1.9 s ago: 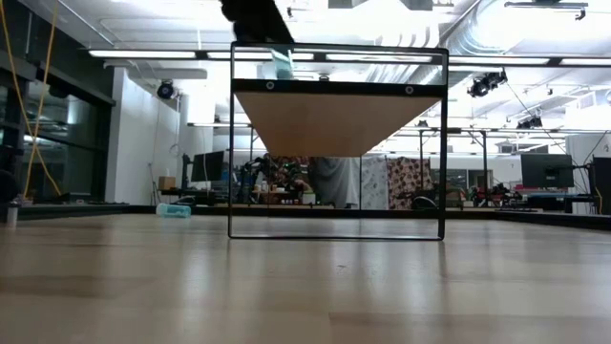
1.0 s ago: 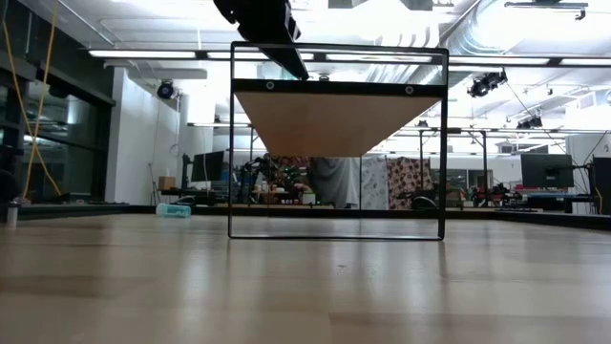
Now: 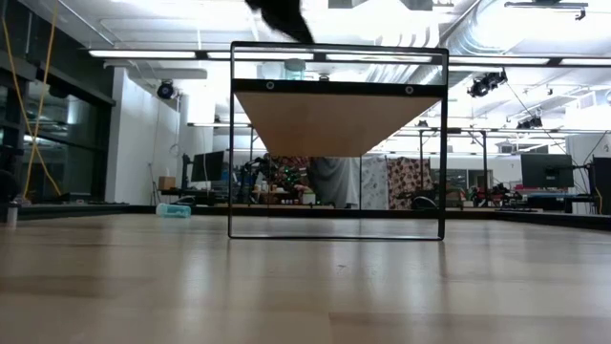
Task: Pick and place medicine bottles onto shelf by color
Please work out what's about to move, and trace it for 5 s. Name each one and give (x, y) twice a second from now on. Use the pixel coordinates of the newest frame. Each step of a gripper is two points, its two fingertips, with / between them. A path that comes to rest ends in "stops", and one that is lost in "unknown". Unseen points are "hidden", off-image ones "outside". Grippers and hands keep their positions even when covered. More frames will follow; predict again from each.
blue medicine bottle with white cap: (174, 210) (174, 210) (174, 210) (174, 210) (174, 210) (174, 210) (175, 210) (182, 196) (200, 138) (217, 85) hidden
robot's left gripper: (313, 51)/(308, 43) (248, 22)/(253, 13) (180, 149)/(189, 152) (177, 187)/(177, 196) (182, 197)/(177, 205) (180, 211)/(171, 218) (177, 216)/(173, 219) (185, 204)/(183, 205) (191, 153)/(190, 153) (235, 48)/(235, 46) outside
robot's right gripper: outside outside outside outside outside outside outside outside outside outside outside/(364, 1)

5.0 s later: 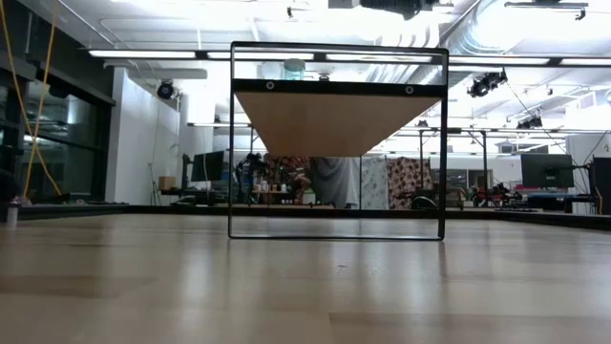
blue medicine bottle with white cap: hidden hidden hidden (355, 3) (367, 9) (363, 17) (363, 15) (362, 14) (349, 18) (330, 27) (332, 28)
robot's left gripper: outside outside outside outside (366, 0)/outside (364, 12)/(367, 3) (365, 8)/outside (365, 7)/outside (320, 13)/outside (307, 36)/(311, 25) (321, 17)/(324, 2)
robot's right gripper: outside/(364, 1) (349, 18)/(344, 29) (354, 15)/(350, 35) (348, 31)/(345, 51) (354, 20)/(346, 43) (355, 7)/(346, 31) (353, 12)/(347, 30) (352, 16)/(348, 27) (343, 51)/(341, 58) (339, 46)/(338, 51) (342, 51)/(340, 55)

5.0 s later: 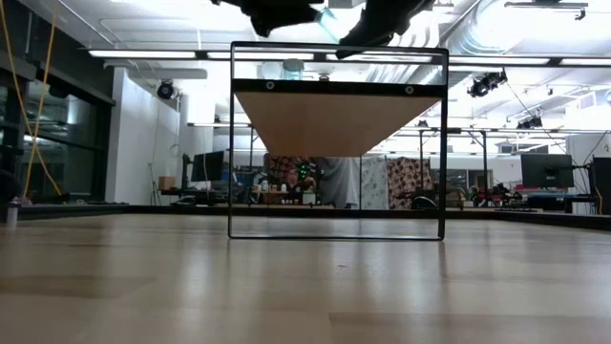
robot's left gripper: (321, 17)/(324, 2) (334, 27)/(338, 14) (335, 26)/(338, 16) (335, 27)/(336, 21) (307, 8)/(309, 2) outside outside outside outside stops
robot's right gripper: (342, 51)/(340, 55) (344, 48)/(341, 53) (345, 50)/(343, 54) (348, 51)/(345, 56) (397, 56)/(390, 67) (367, 1)/(360, 25) outside outside outside outside outside

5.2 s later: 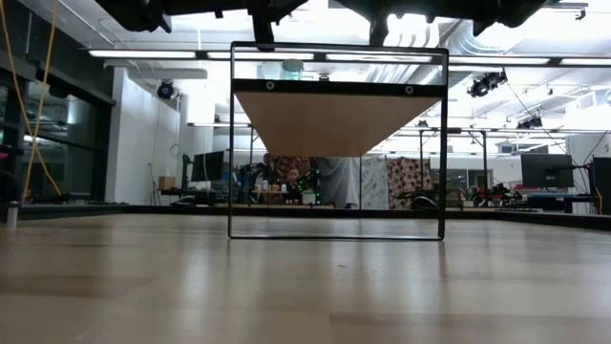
blue medicine bottle with white cap: hidden hidden hidden hidden (392, 75) (387, 77) (377, 78) stops
robot's left gripper: outside outside outside outside outside outside outside (256, 4)/outside (258, 8)/outside (255, 43)/(256, 37) (209, 77)/(209, 77)
robot's right gripper: outside outside/(358, 7) (398, 58)/(398, 65) (393, 75)/(394, 82) (394, 84)/(396, 91) (388, 84)/(390, 91) (375, 80)/(379, 92) (412, 77)/(410, 88) (472, 84)/(468, 97) (458, 58)/(450, 73) (453, 61)/(452, 62)

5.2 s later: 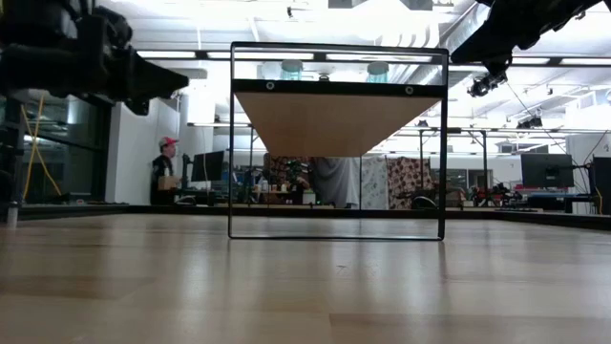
robot's left gripper: (190, 81)/(190, 81) (169, 86)/(169, 86) (155, 67)/(155, 67) (154, 67)/(154, 66) (149, 54)/(148, 53) (139, 55)/(138, 55) stops
robot's right gripper: (453, 59)/(453, 60) (464, 52)/(464, 52) (470, 69)/(470, 69) (481, 86)/(481, 86) (484, 92)/(484, 92) (484, 92)/(484, 92) (491, 85)/(491, 85) stops

